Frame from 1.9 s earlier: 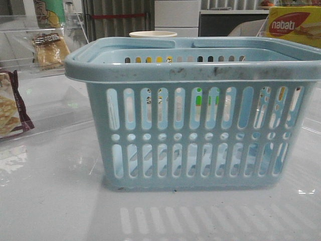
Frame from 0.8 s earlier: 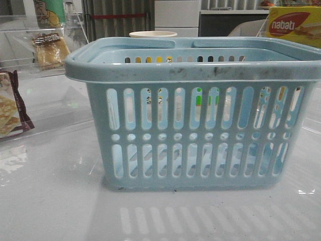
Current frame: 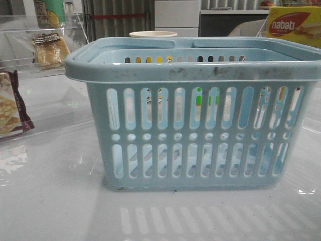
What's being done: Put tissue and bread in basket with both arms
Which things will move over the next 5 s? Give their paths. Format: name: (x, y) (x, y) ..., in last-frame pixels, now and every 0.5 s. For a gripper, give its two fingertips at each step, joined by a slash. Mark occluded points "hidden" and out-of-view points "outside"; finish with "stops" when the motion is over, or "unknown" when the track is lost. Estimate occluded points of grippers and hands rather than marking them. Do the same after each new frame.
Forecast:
dark tissue pack: hidden hidden hidden hidden hidden hidden hidden hidden hidden (240, 138) (247, 153)

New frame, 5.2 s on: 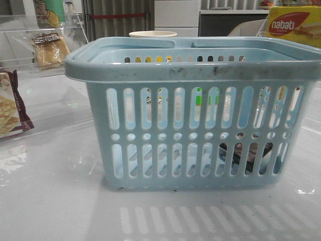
bread in clear wrapper: (50, 50) (50, 50) (50, 50) (50, 50) (50, 50) (51, 48) (61, 49) (106, 53) (151, 57) (174, 79) (171, 122)
left gripper: outside outside outside (25, 23)/(0, 25) (46, 42)/(5, 44) (49, 46)/(24, 48) (53, 47)/(42, 48) (98, 47)/(86, 47) (142, 46)/(130, 45) (166, 46)/(153, 45) outside

